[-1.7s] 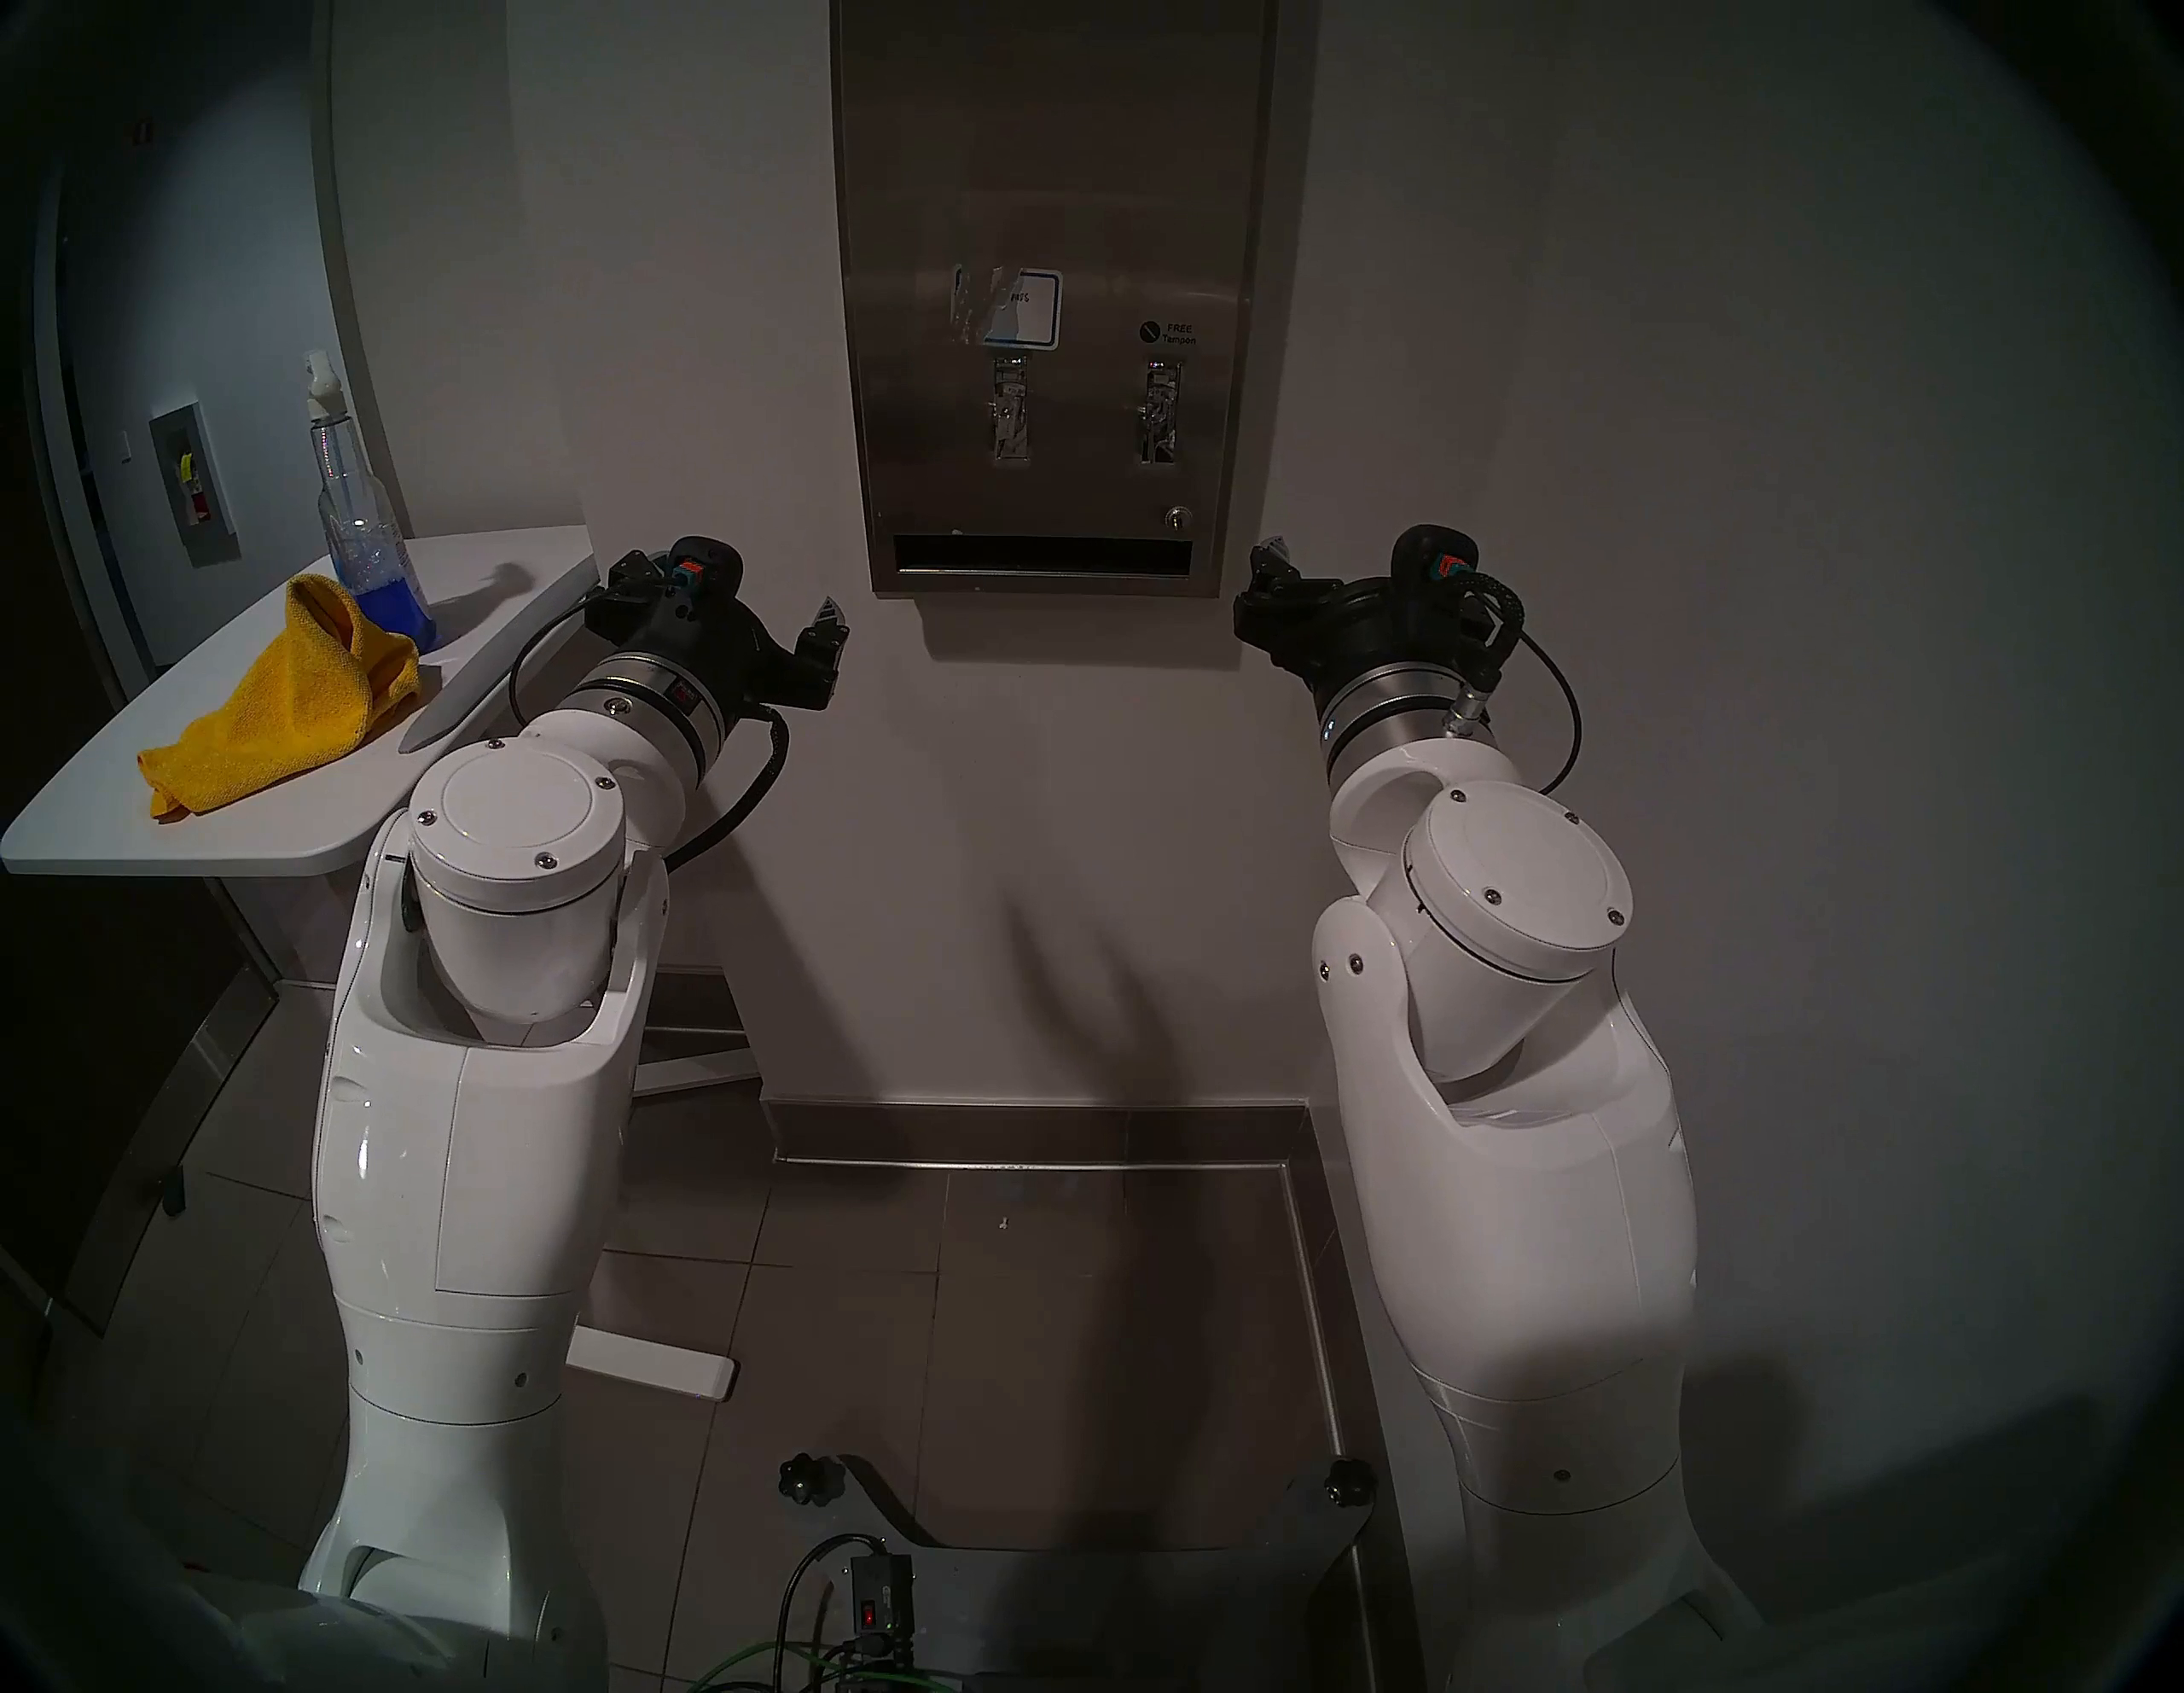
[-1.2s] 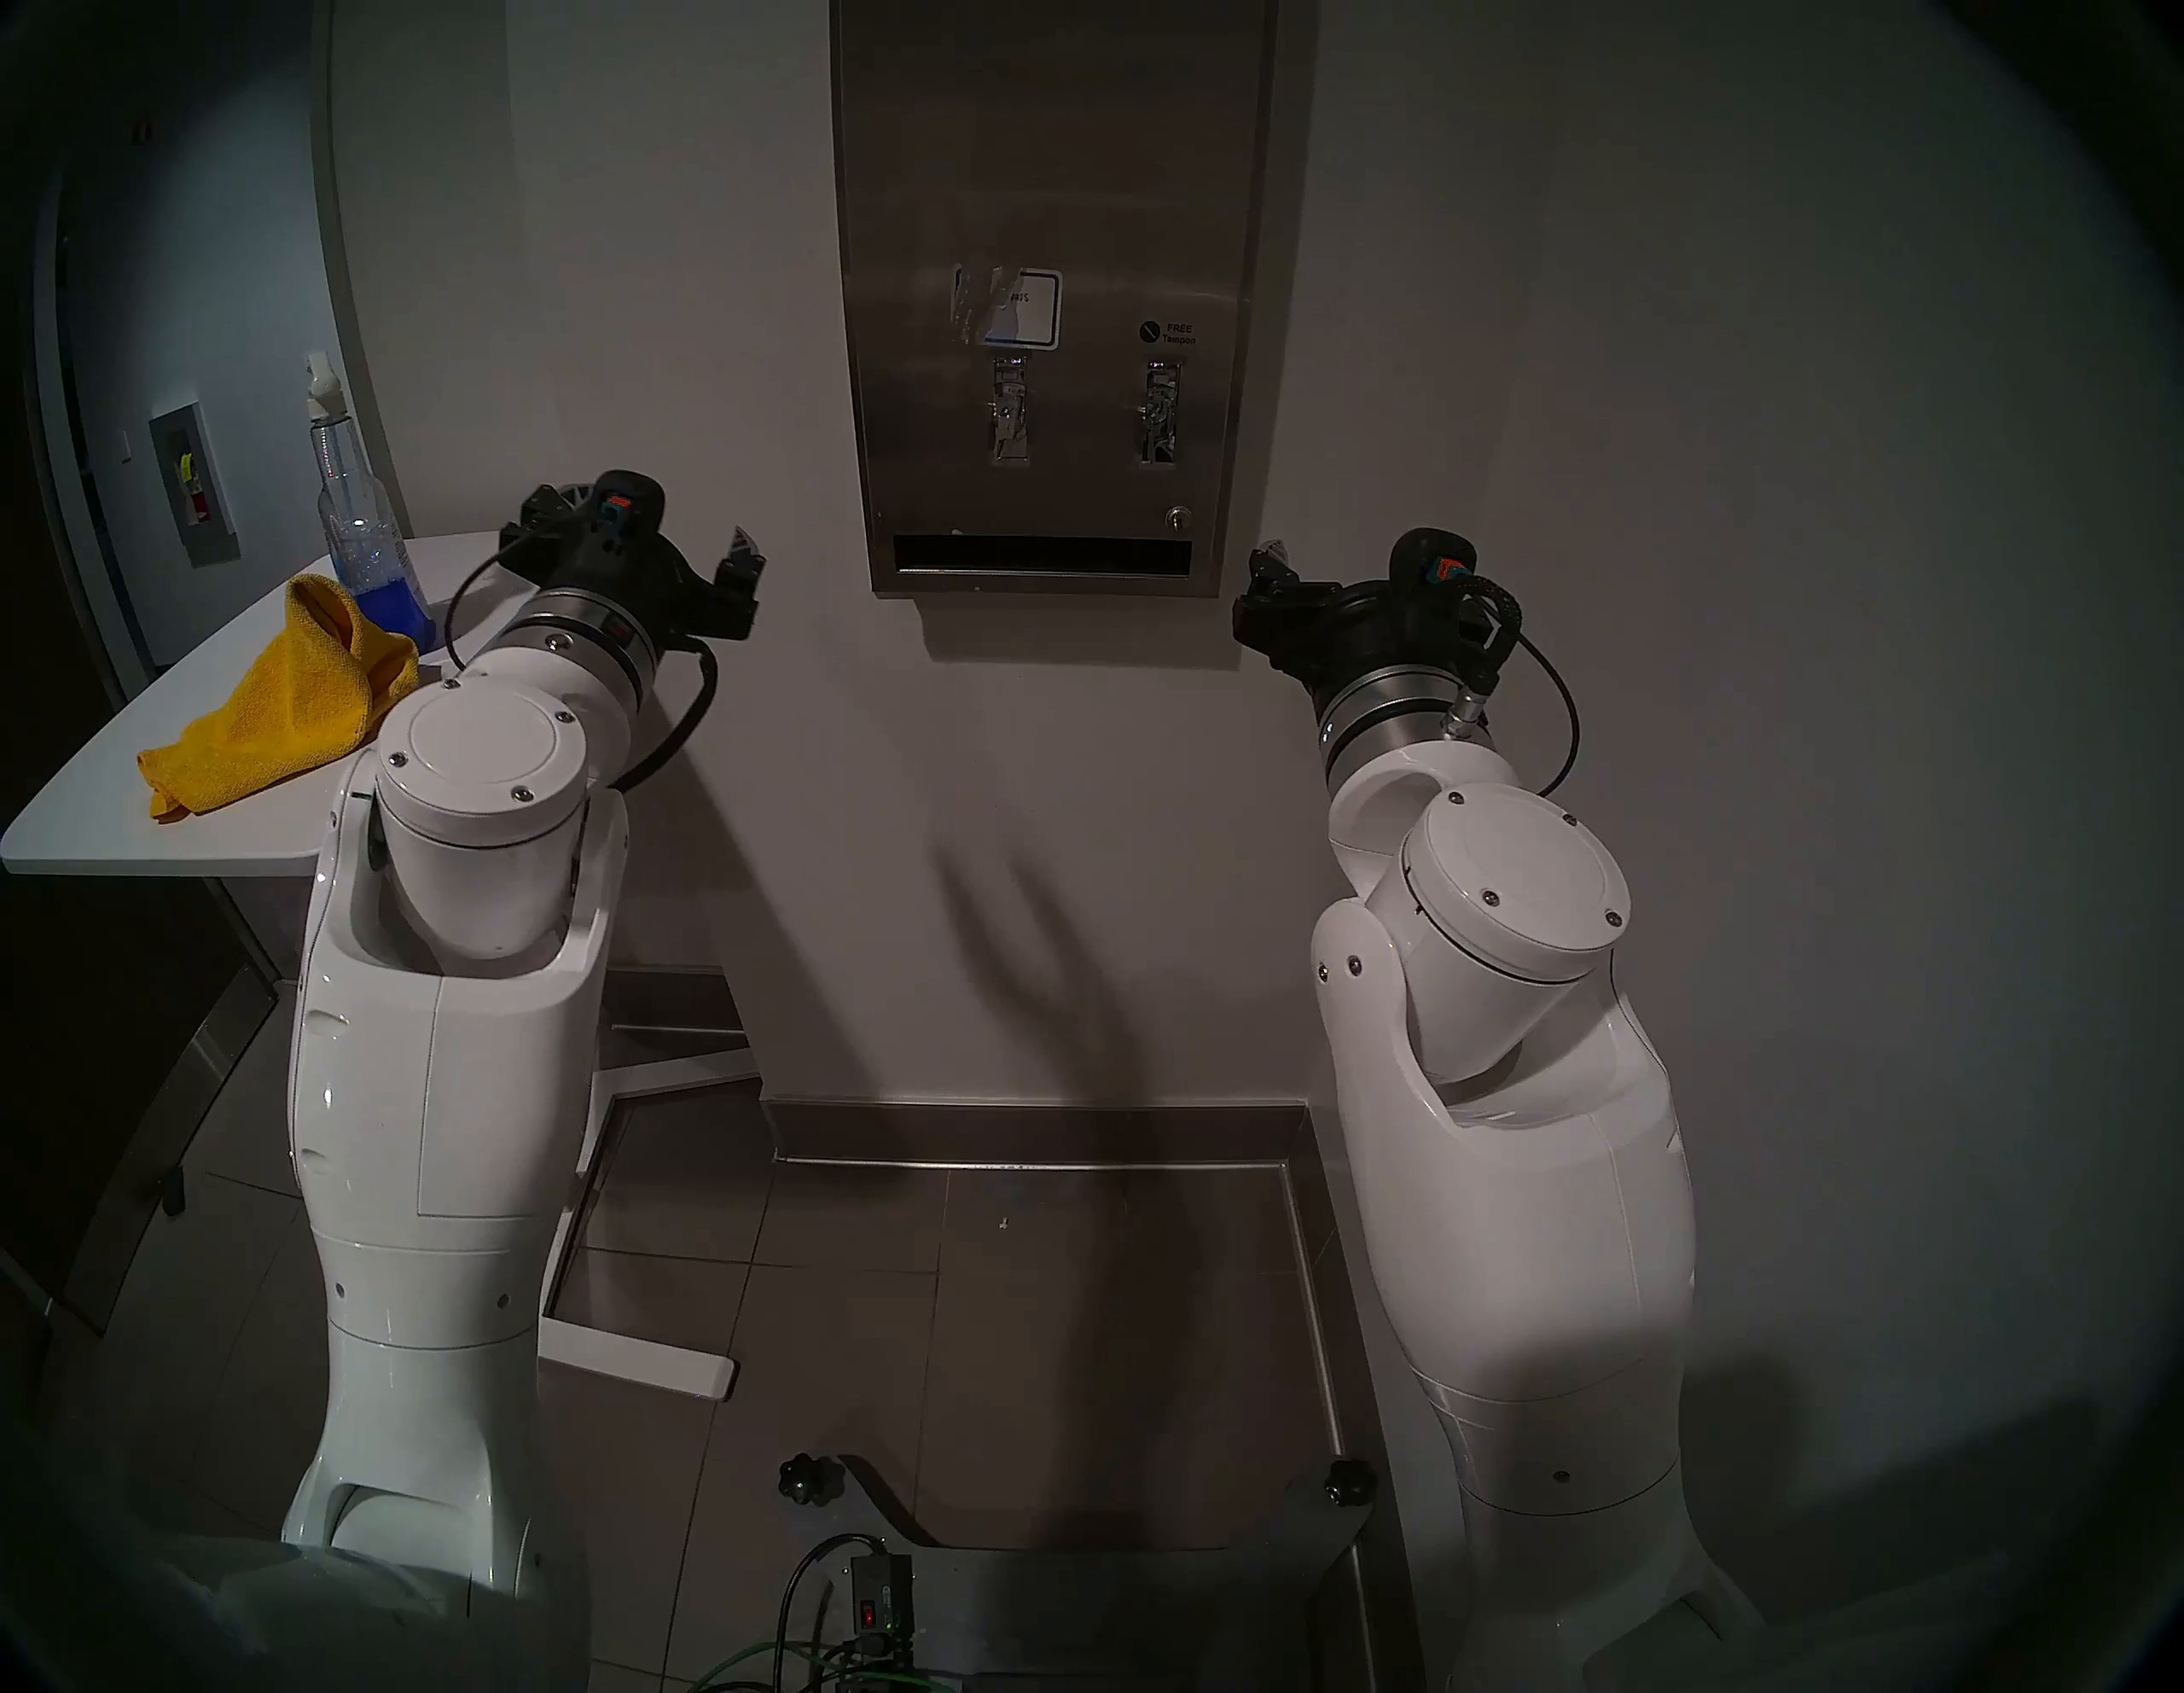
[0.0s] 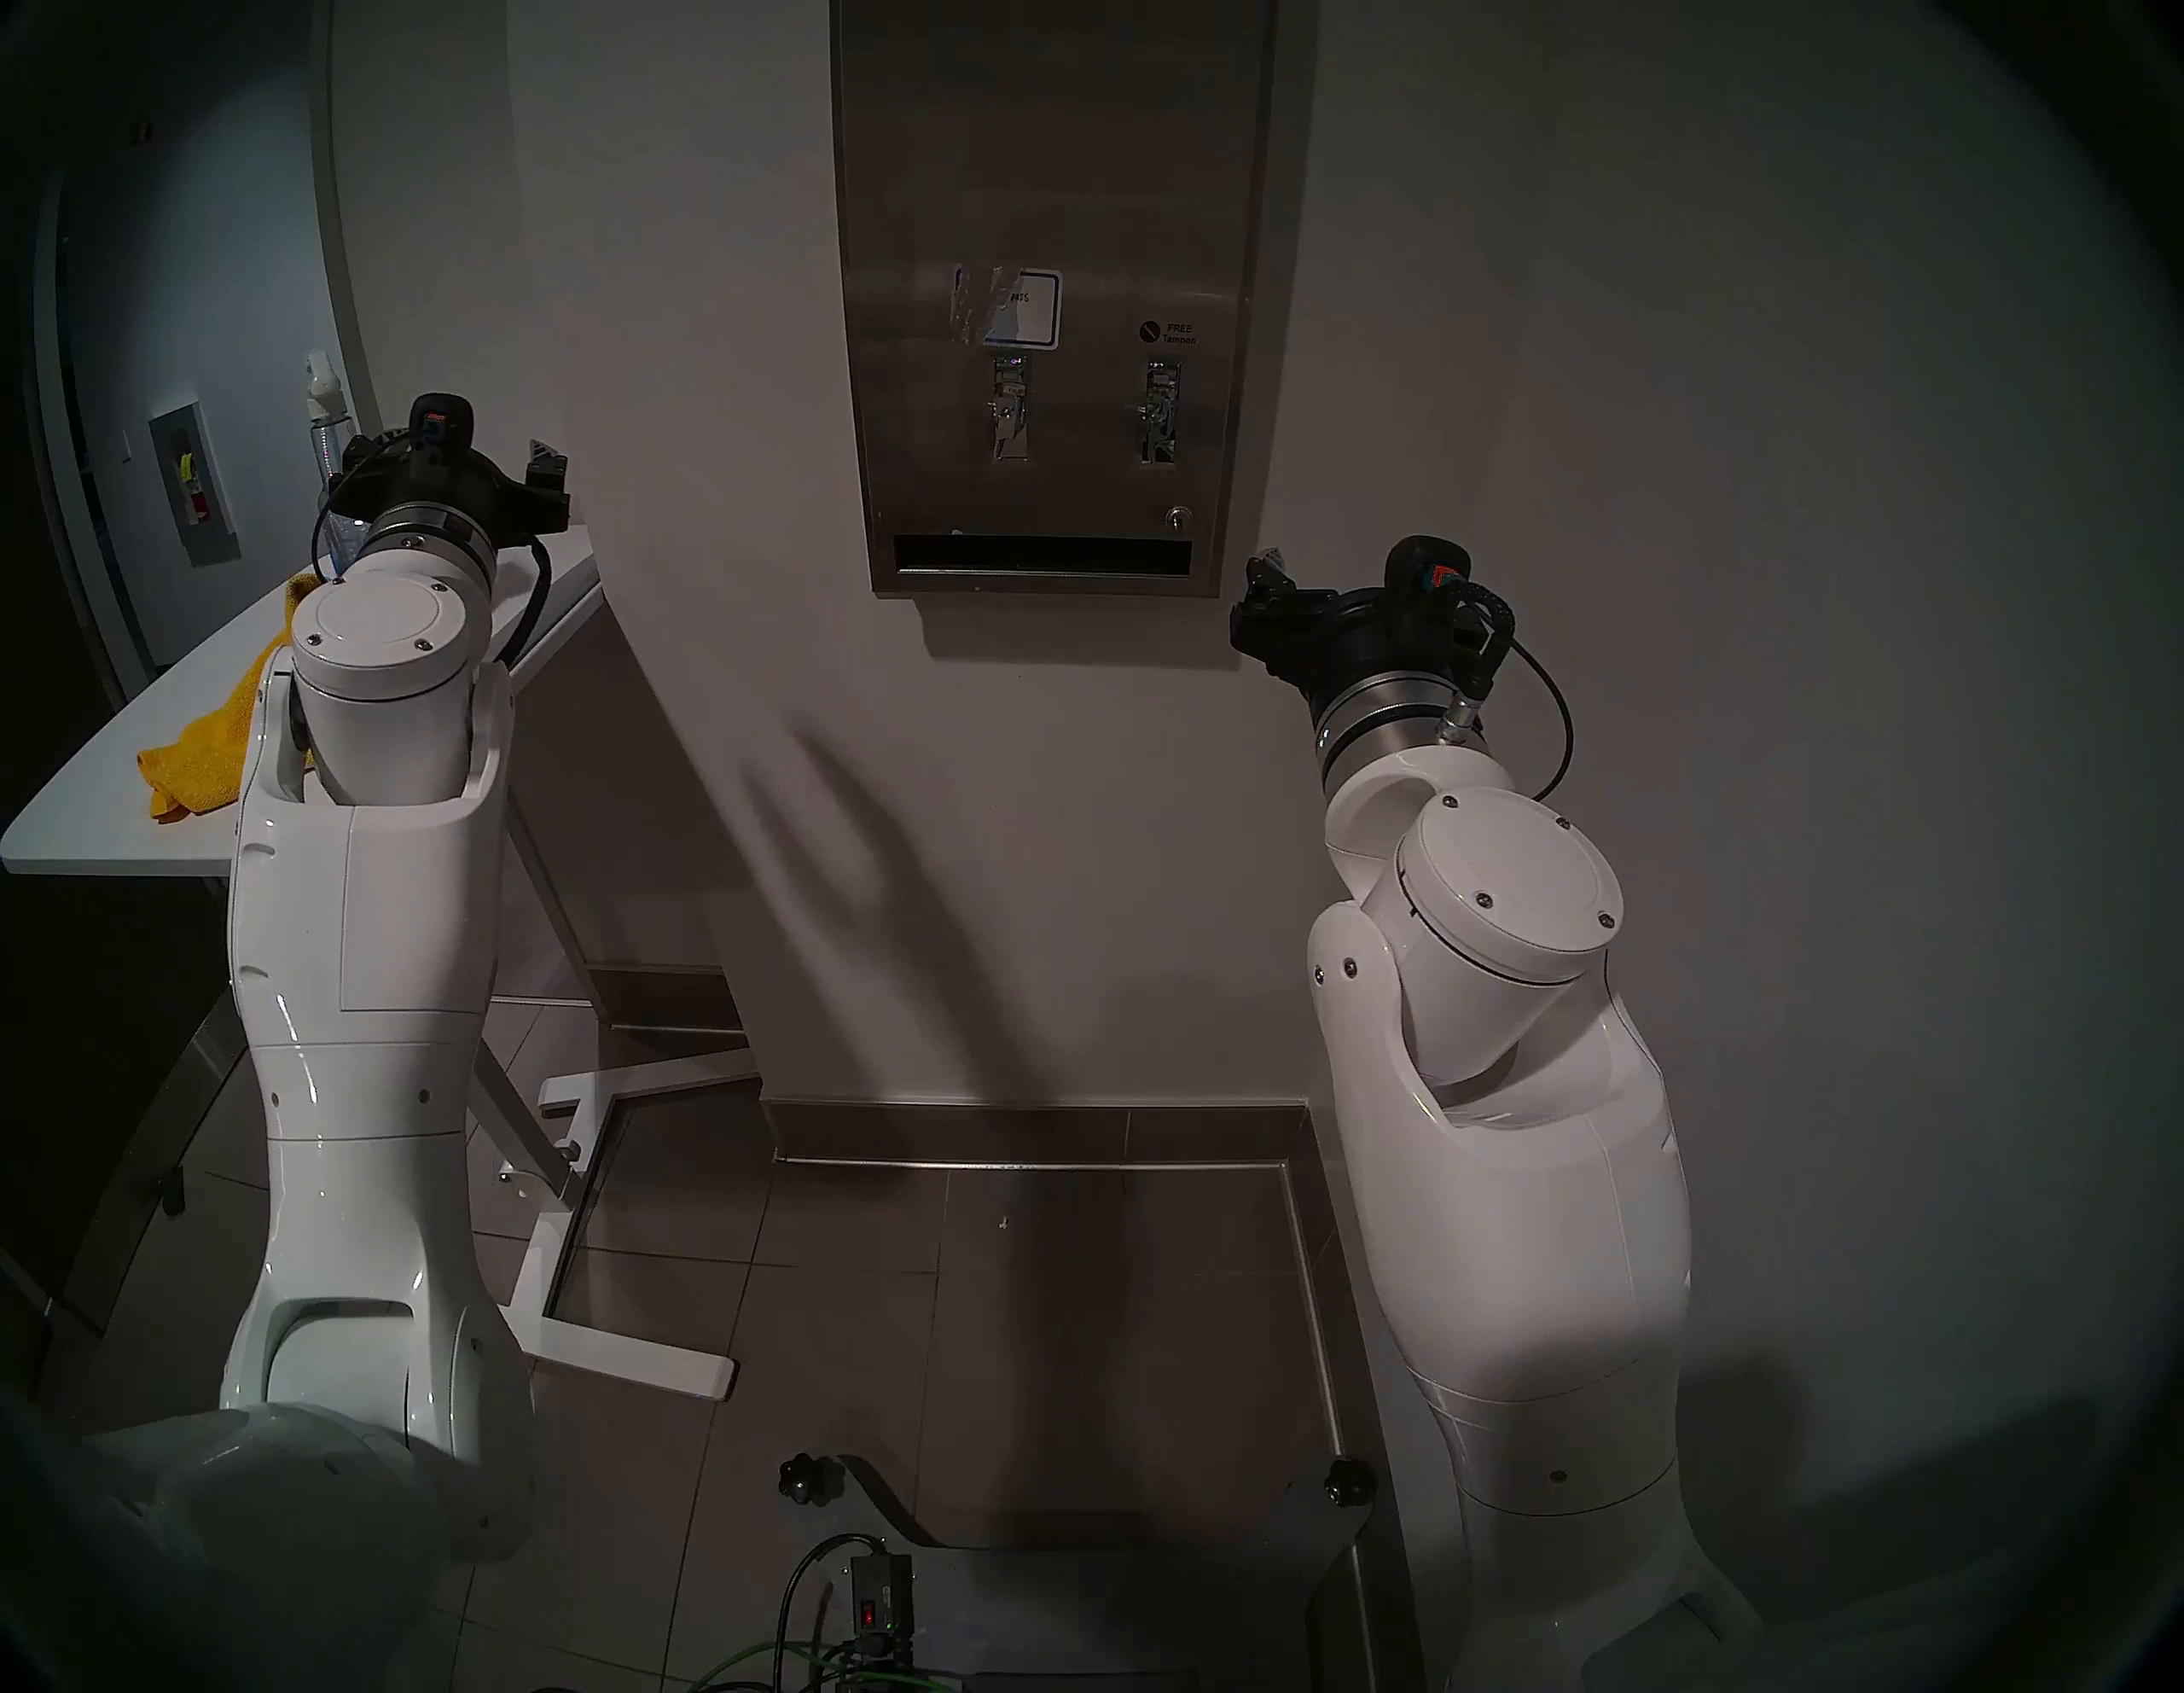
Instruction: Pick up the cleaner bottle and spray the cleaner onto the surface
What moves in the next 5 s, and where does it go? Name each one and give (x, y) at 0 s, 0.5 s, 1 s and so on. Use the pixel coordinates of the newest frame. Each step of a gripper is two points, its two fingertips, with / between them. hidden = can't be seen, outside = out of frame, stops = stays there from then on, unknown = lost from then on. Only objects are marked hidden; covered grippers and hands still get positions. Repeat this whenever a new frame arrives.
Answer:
spray bottle with blue cleaner: (365, 526) (365, 526) (365, 526) (365, 526) (365, 526) (365, 526) (365, 526) (365, 526) (365, 526) (364, 522) (364, 472)
robot's left gripper: (405, 444)/(526, 459) (336, 453)/(451, 455) (290, 470)/(395, 456) (281, 482)/(380, 456) (291, 484)/(386, 454) (294, 486)/(386, 453) (296, 495)/(385, 462) (295, 463)/(386, 435) (289, 465)/(379, 442) (317, 451)/(347, 445) (324, 398)/(353, 392)

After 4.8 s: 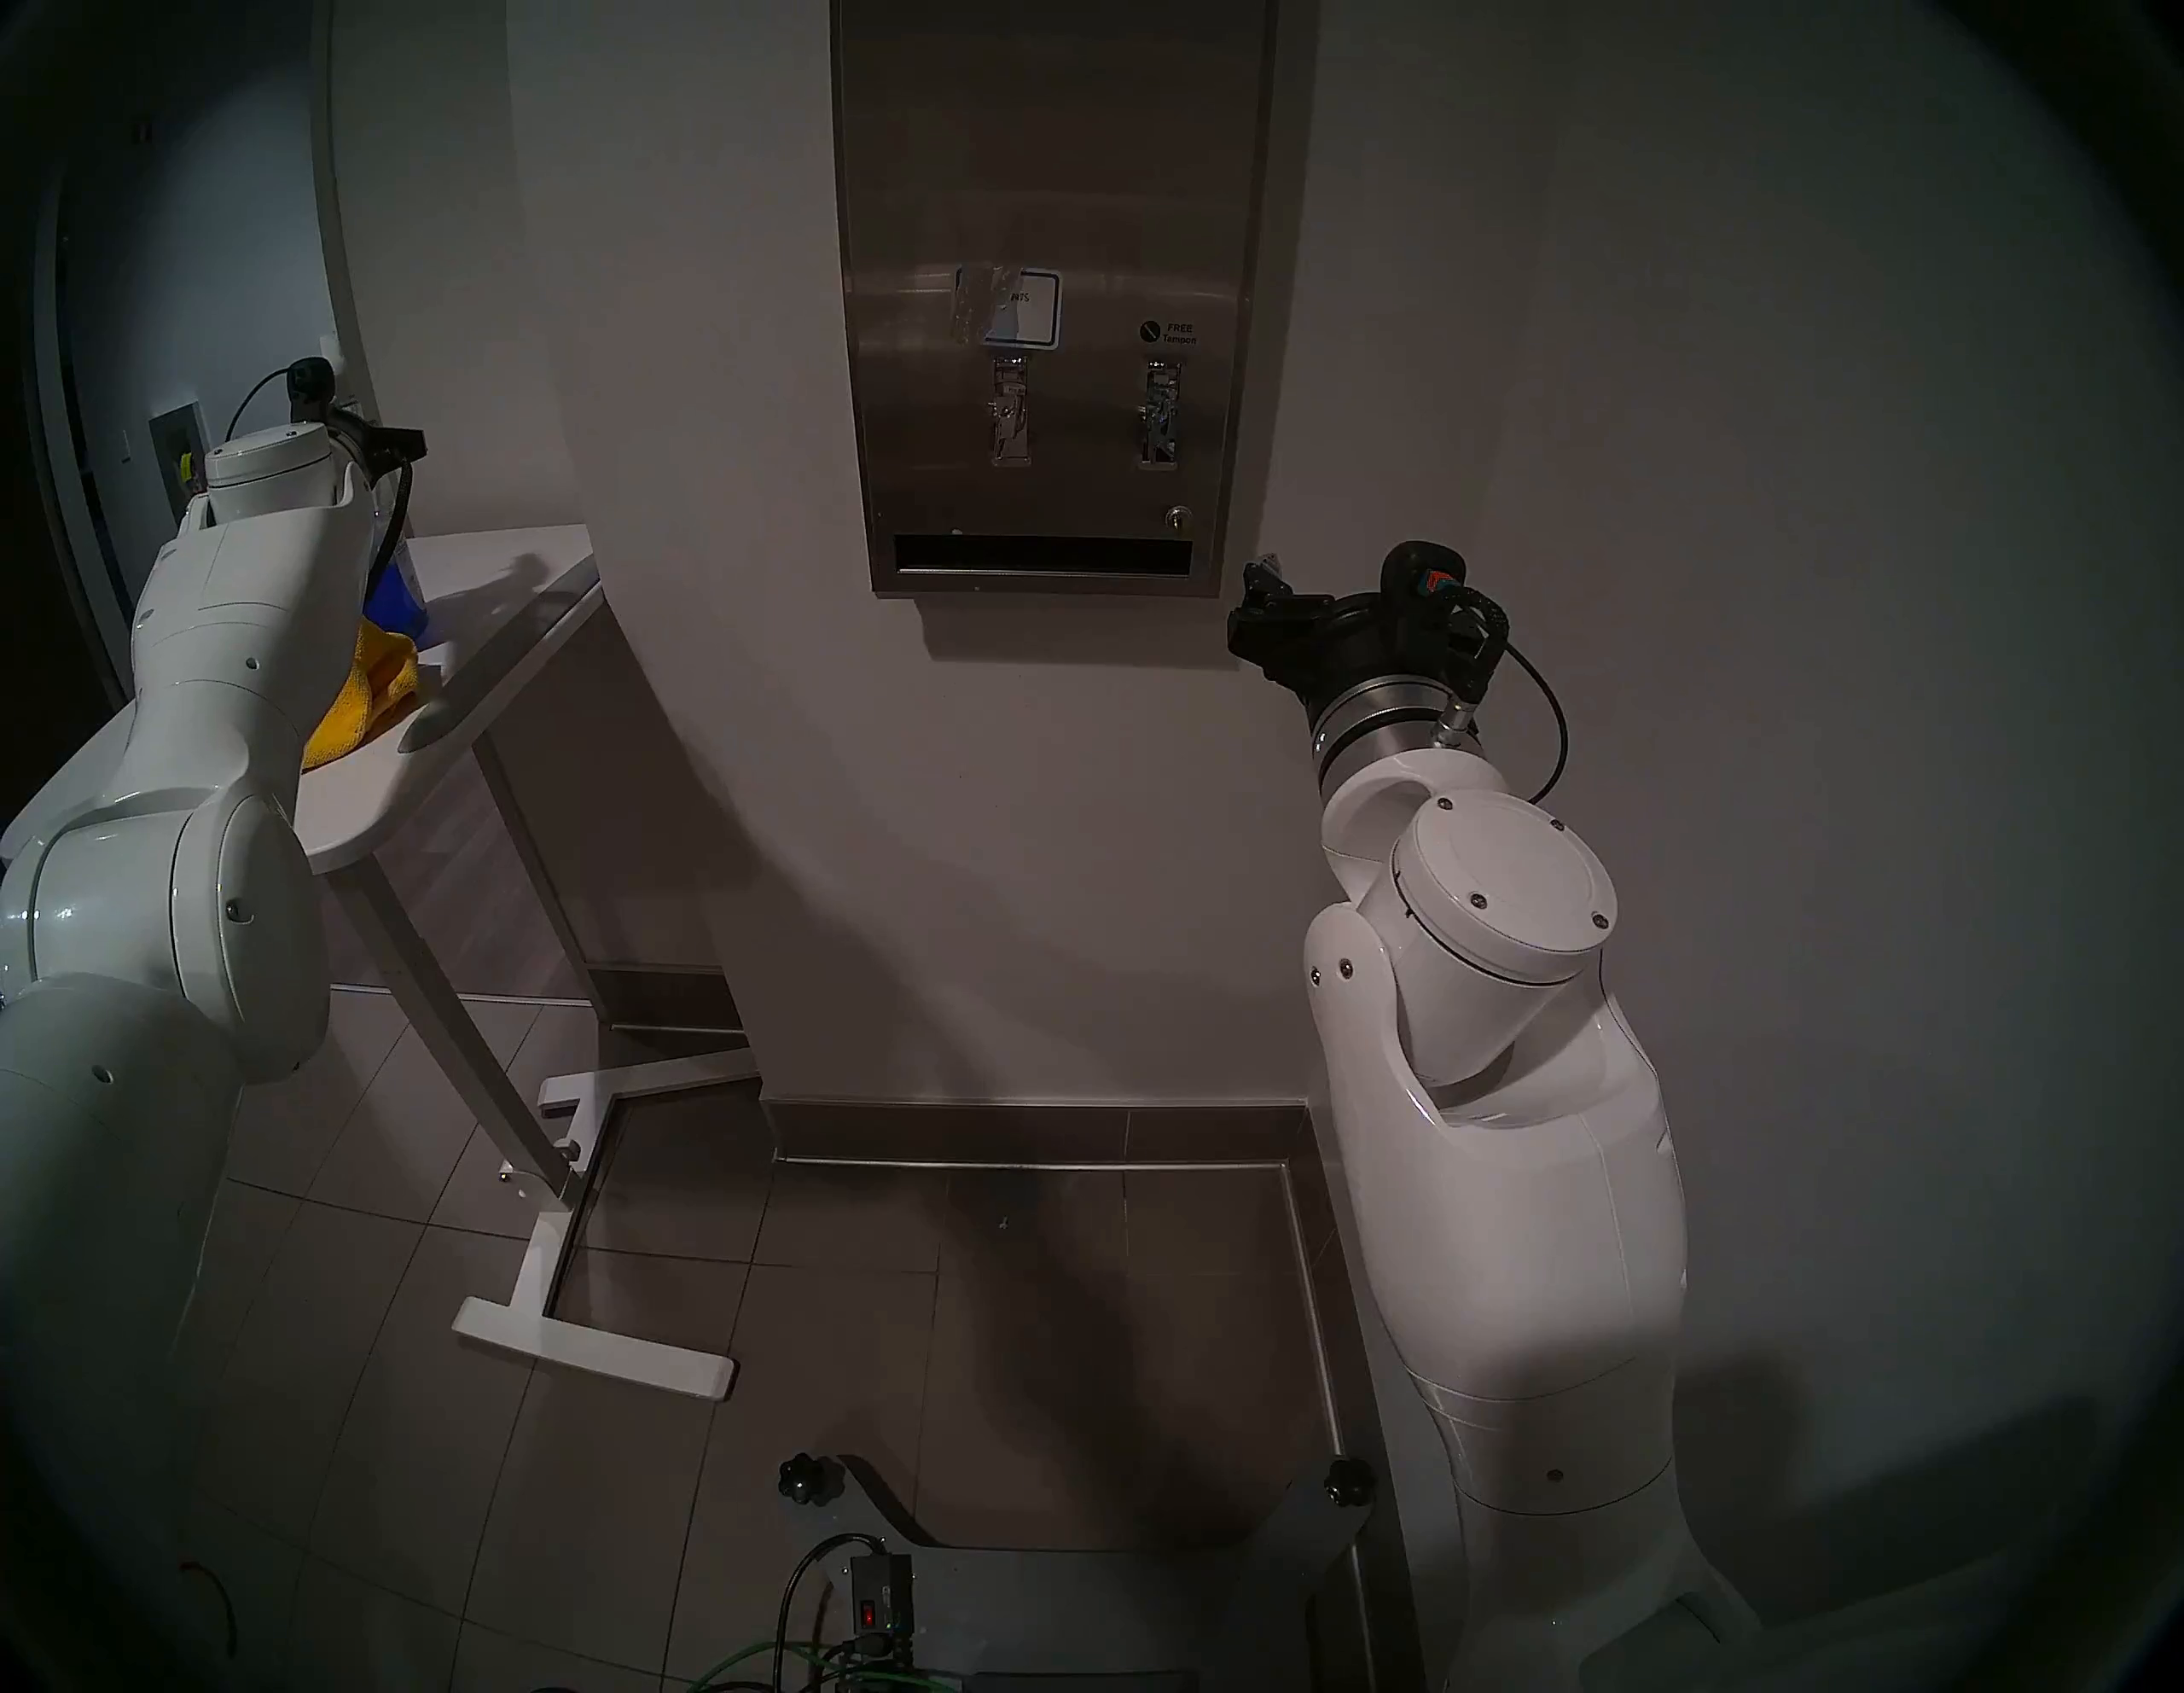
spray bottle with blue cleaner: (362, 515) (369, 406) (450, 270) (631, 212) (691, 230) (750, 248) (809, 266) (833, 304) (816, 406) (812, 324) (764, 205)
robot's left gripper: (322, 436)/(351, 431) (335, 330)/(364, 325) (419, 192)/(448, 186) (604, 119)/(637, 119) (768, 155)/(800, 162) (792, 186)/(824, 194) (795, 171)/(827, 182) (821, 206)/(853, 219) (807, 315)/(838, 327) (798, 228)/(833, 242) (739, 80)/(780, 92)

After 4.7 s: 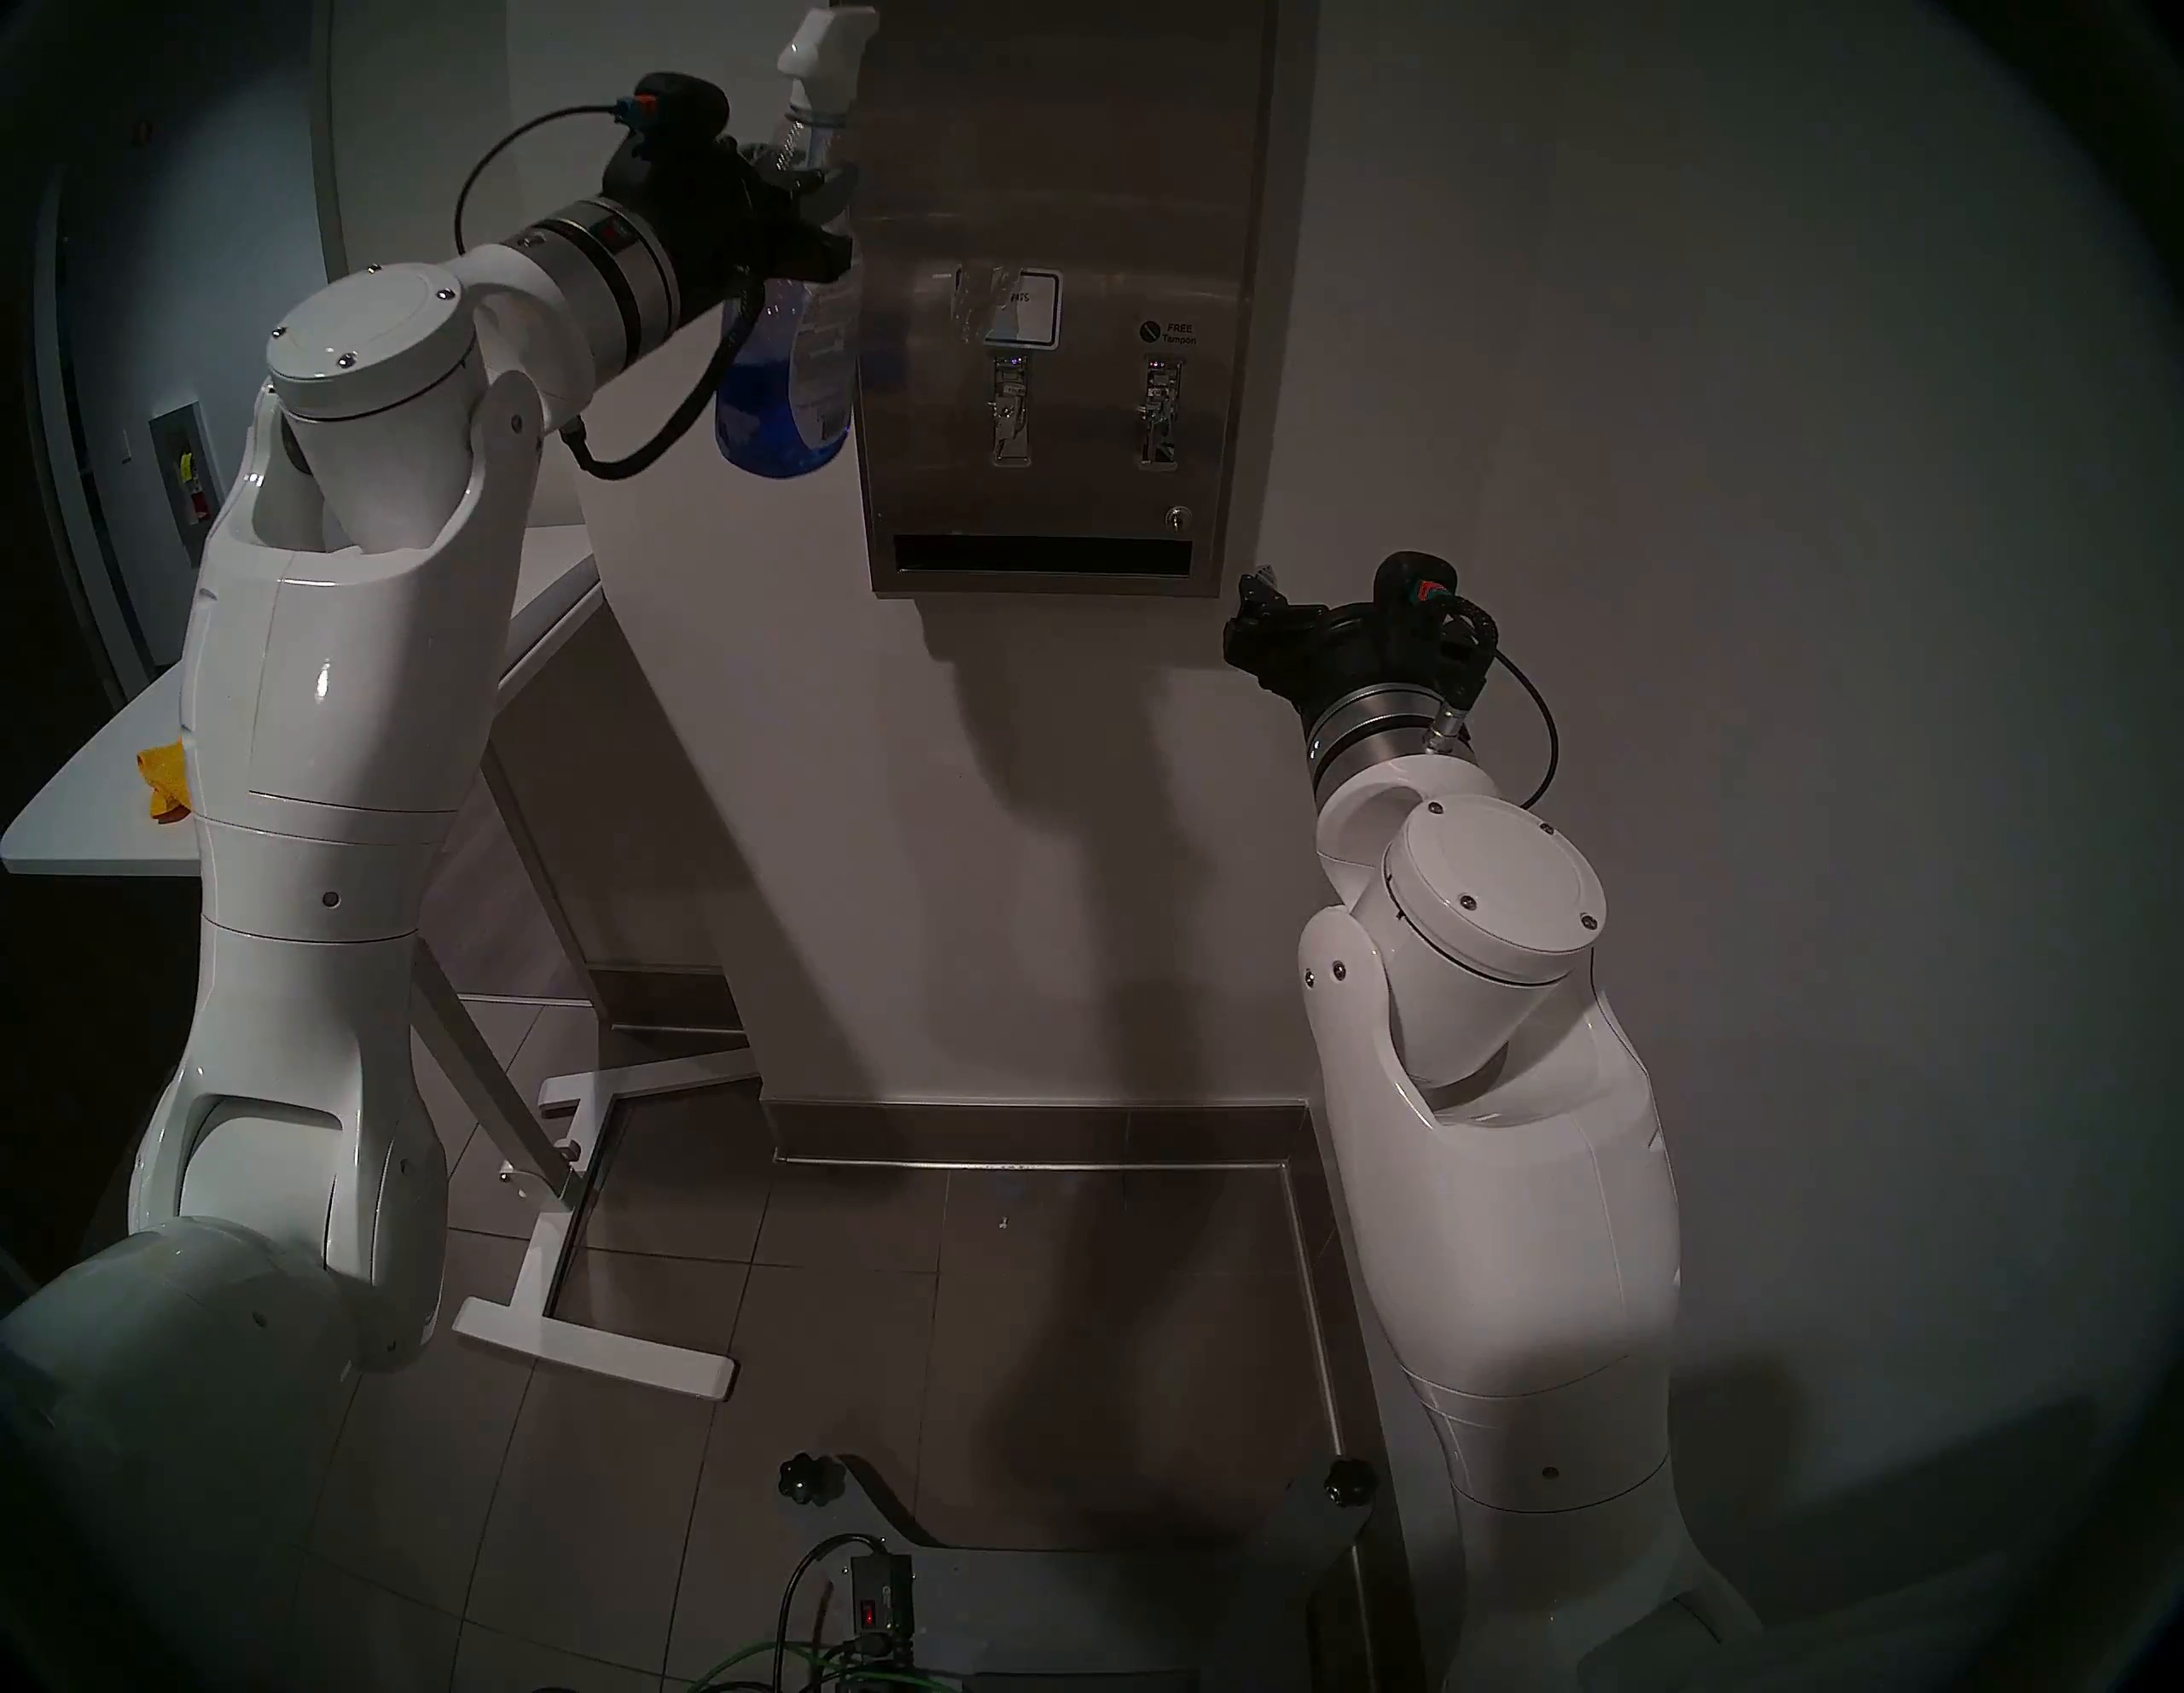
spray bottle with blue cleaner: (795, 266) (744, 164) (669, 225) (753, 302) (837, 379) (878, 422) (872, 418) (869, 379) (874, 352) (890, 371) (915, 380)
robot's left gripper: (777, 160)/(814, 173) (718, 49)/(761, 59) (632, 95)/(678, 99) (648, 183)/(692, 175) (779, 248)/(824, 239) (835, 328)/(876, 324) (841, 327)/(881, 325) (821, 274)/(863, 272) (832, 241)/(876, 241) (835, 244)/(879, 244) (899, 309)/(937, 309)

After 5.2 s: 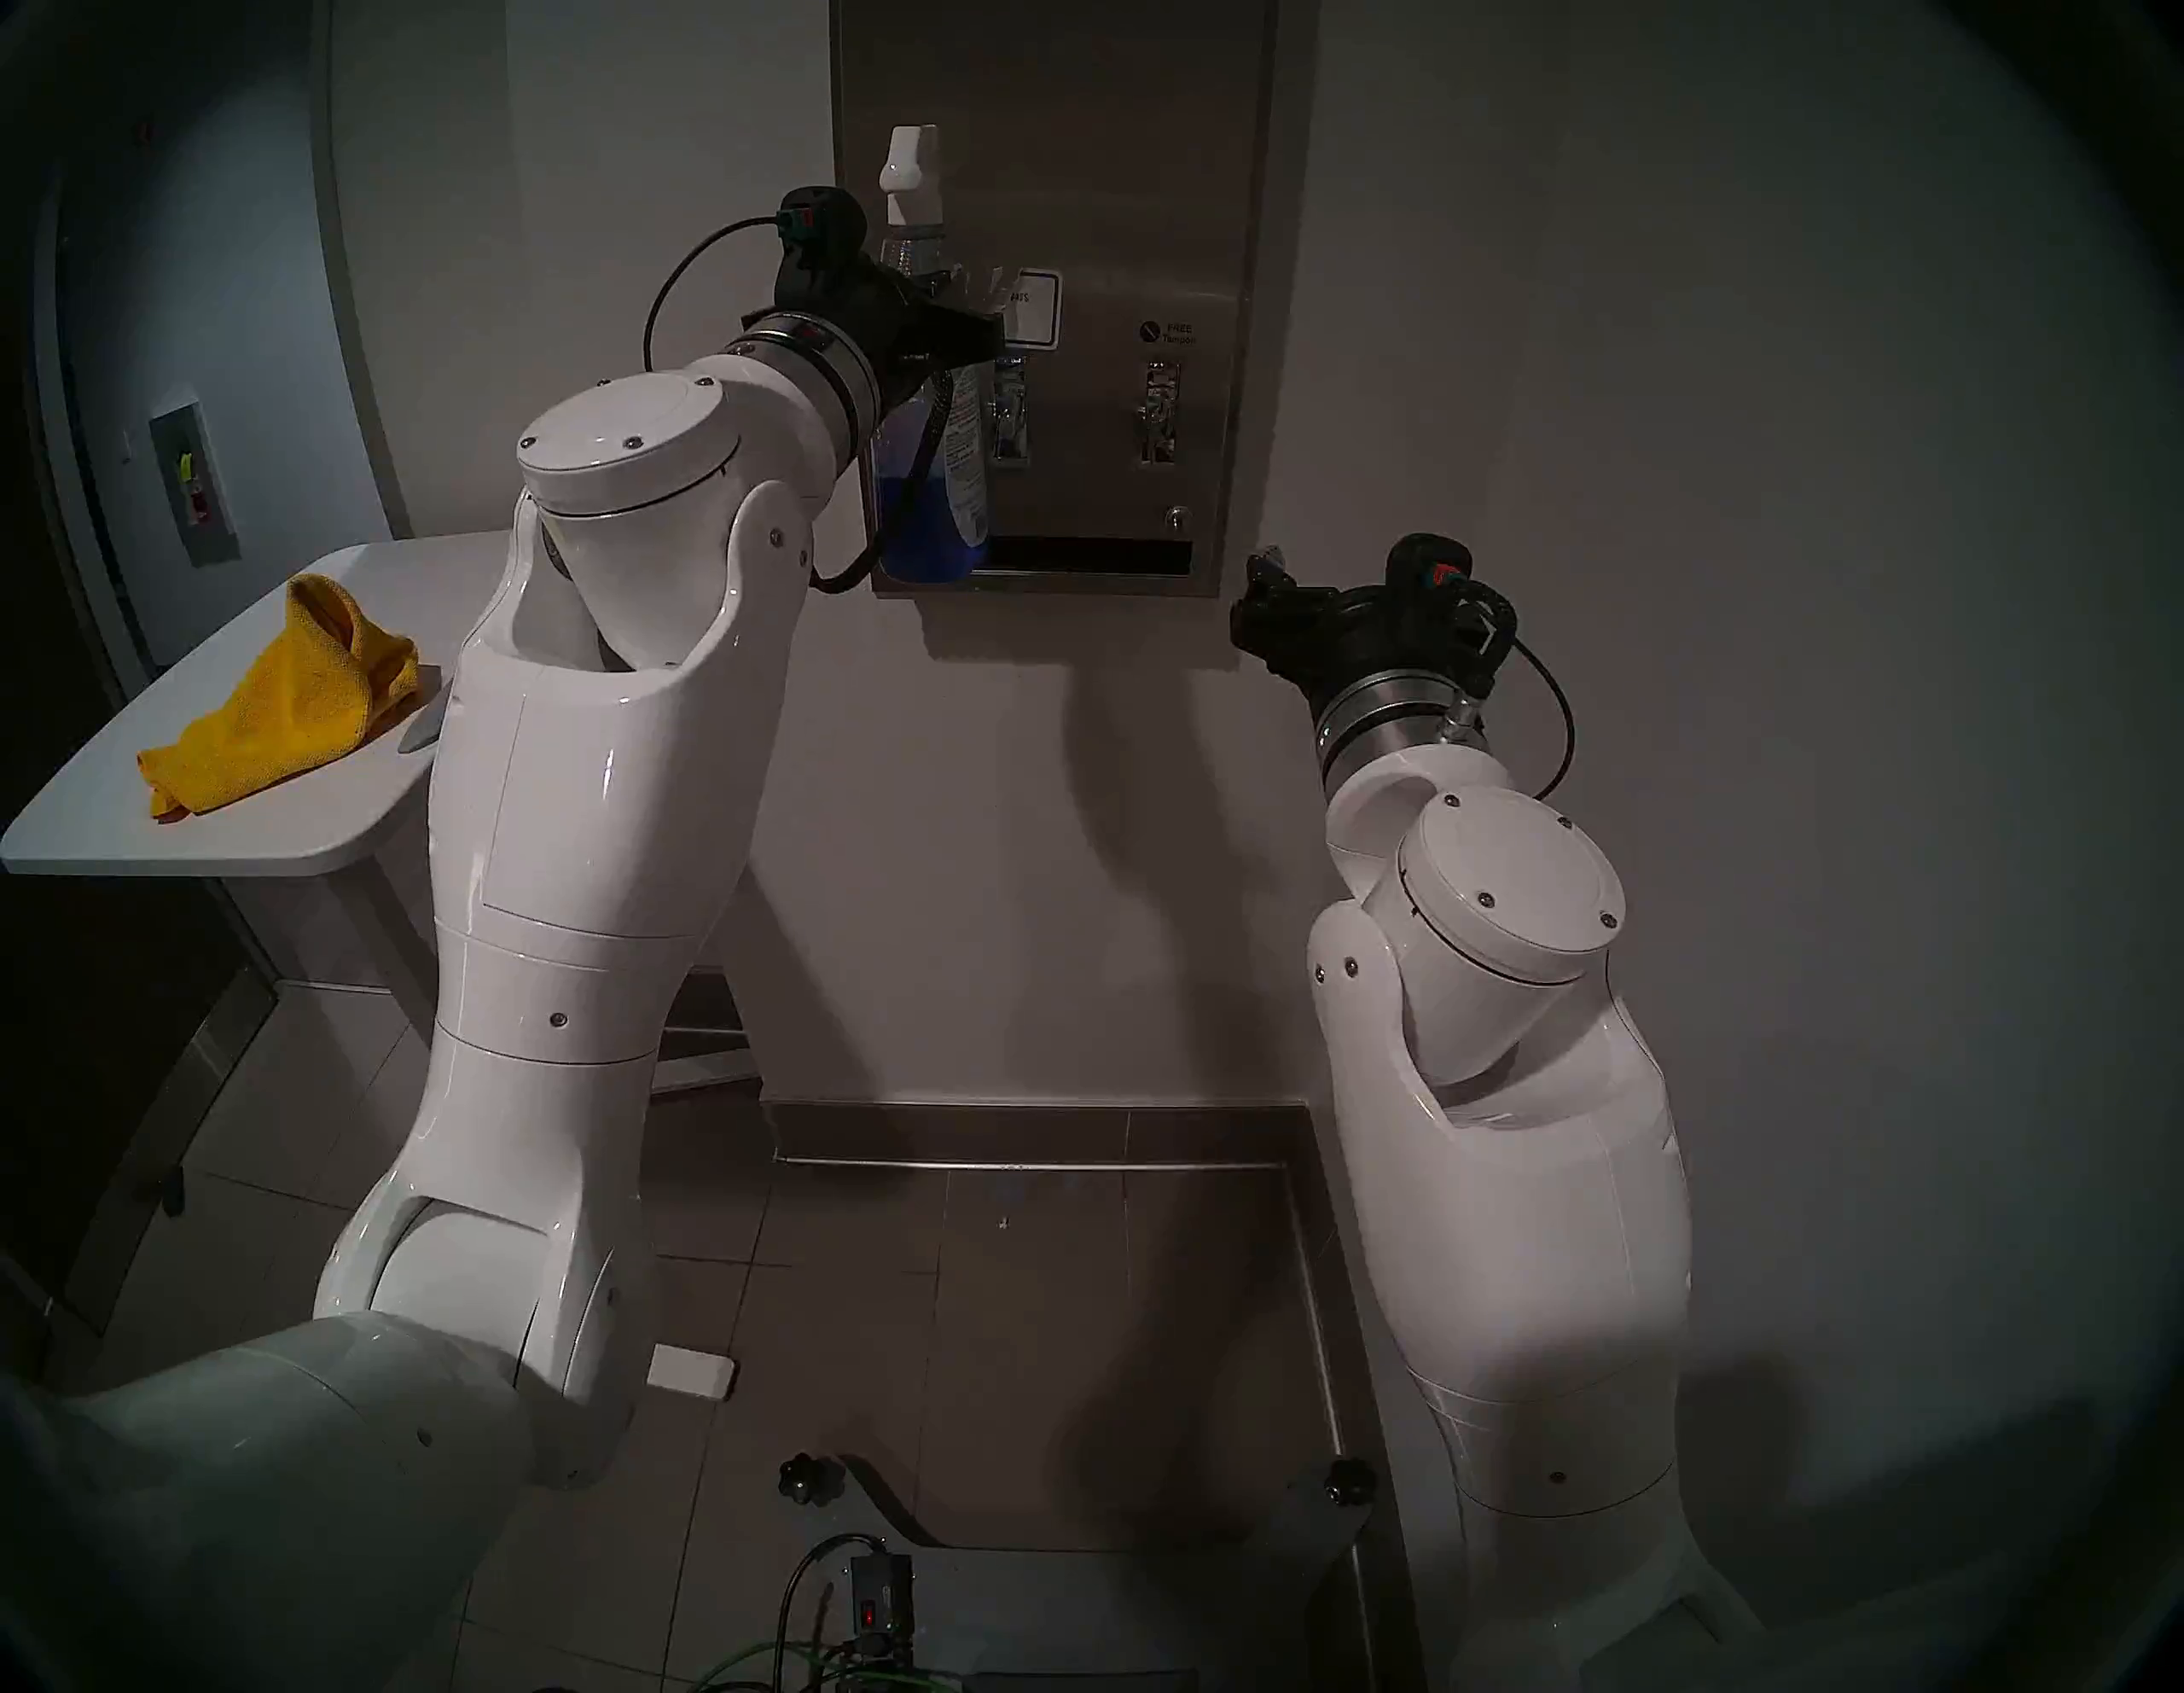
spray bottle with blue cleaner: (925, 376) (911, 364) (907, 349) stops
robot's left gripper: (896, 285)/(935, 286) (882, 276)/(919, 277) (876, 247)/(914, 248) stops
robot's right gripper: (1404, 609)/(1284, 580) (1404, 609)/(1284, 580) (1405, 609)/(1284, 580) (1405, 609)/(1284, 580) (1405, 609)/(1284, 580) (1405, 607)/(1286, 580) (1401, 497)/(1279, 468) (1420, 407)/(1300, 374) (1406, 356)/(1289, 326) (1313, 289)/(1197, 272) (1230, 255)/(1124, 245)

